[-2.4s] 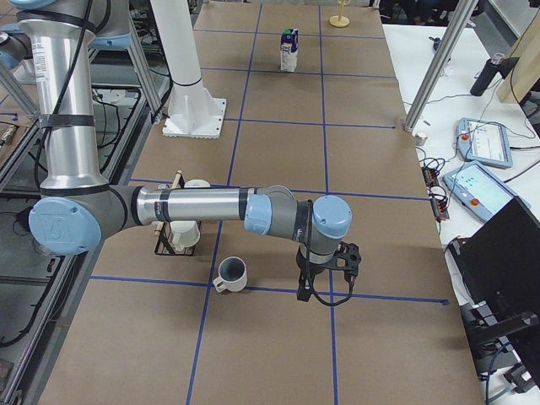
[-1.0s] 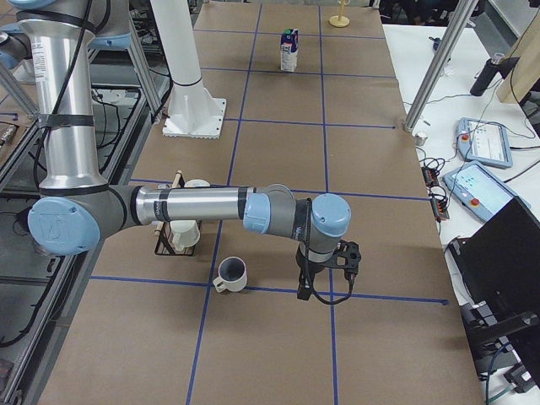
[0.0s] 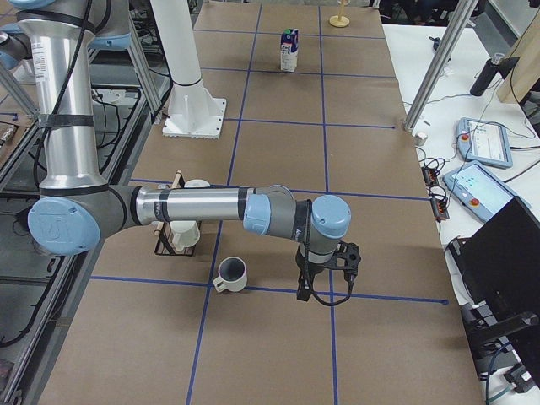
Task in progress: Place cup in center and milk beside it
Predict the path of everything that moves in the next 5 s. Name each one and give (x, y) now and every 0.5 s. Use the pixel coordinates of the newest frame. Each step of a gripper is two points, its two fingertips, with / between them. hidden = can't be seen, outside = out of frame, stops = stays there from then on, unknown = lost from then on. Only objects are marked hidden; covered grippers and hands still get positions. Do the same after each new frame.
robot's right gripper: (305, 264)/(301, 294) (307, 263)/(303, 293) (312, 256)/(309, 286) (311, 252)/(307, 282) (294, 242)/(292, 273) (250, 262)/(253, 292) (237, 267)/(241, 297) (234, 263)/(240, 292) (234, 268)/(239, 296) (234, 269)/(240, 297) (236, 275)/(238, 287)

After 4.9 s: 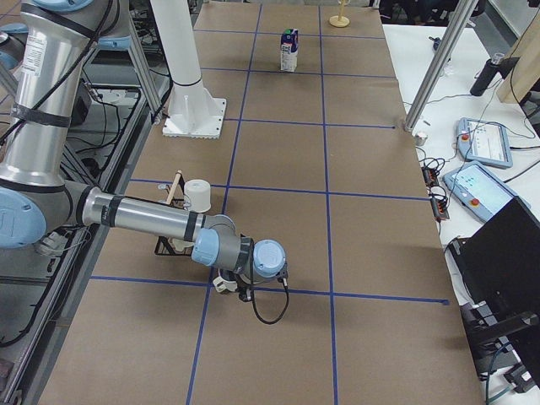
white mug with dark interior: (232, 275) (243, 259) (264, 233) (312, 181) (344, 139) (338, 126) (332, 116) (326, 117) (325, 119) (324, 120) hidden
robot's right gripper: (235, 272)/(239, 291) (241, 273)/(242, 274) (274, 250)/(275, 252) (334, 192)/(334, 194) (351, 135)/(351, 136) (343, 120)/(343, 121) (330, 116)/(330, 117) (325, 118)/(324, 119) (322, 115)/(320, 120) (327, 103)/(322, 118) (333, 114)/(328, 132)

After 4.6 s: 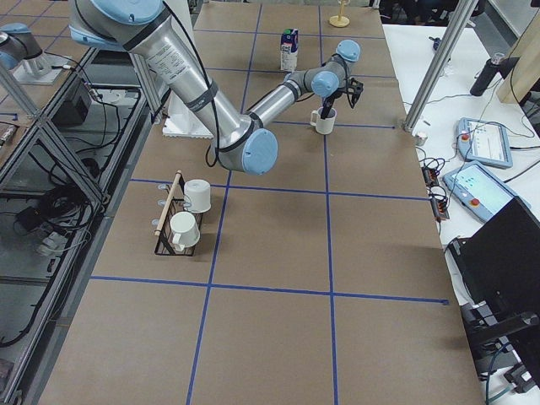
blue and white milk carton: (289, 51) (289, 51) (289, 51) (289, 51) (289, 51) (289, 51) (289, 50) (289, 47) (297, 48) (309, 58) (321, 78)
robot's left gripper: outside outside (297, 15)/(294, 23) (291, 23)/(286, 32) (290, 25)/(285, 34) (291, 30)/(286, 39) (289, 34)/(284, 42) (286, 34)/(284, 39) (295, 30)/(294, 34) (311, 39)/(311, 43) (323, 63)/(324, 67)
robot's right gripper: (328, 103)/(323, 119) (334, 117)/(329, 135) (336, 140)/(333, 160) (334, 148)/(331, 168) stops

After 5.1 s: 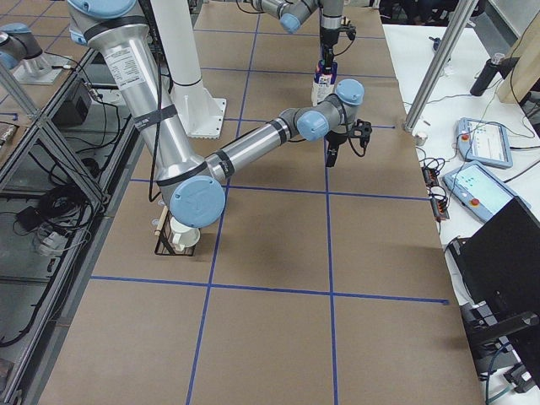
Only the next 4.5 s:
blue and white milk carton: (324, 84) (327, 93) (326, 96) stops
robot's left gripper: (324, 68)/(325, 73) (328, 78)/(330, 83) (324, 81)/(327, 90) (326, 68)/(329, 77) (321, 38)/(323, 46) (320, 20)/(321, 29) (317, 10)/(317, 19) outside/(309, 0) outside outside
robot's right gripper: (331, 146)/(328, 166) (332, 147)/(330, 167) (331, 145)/(329, 164) (330, 144)/(328, 164) (334, 156)/(332, 175) (339, 177)/(339, 197) (341, 224)/(345, 250) (325, 251)/(327, 280) (323, 256)/(323, 285) (322, 258)/(322, 287)

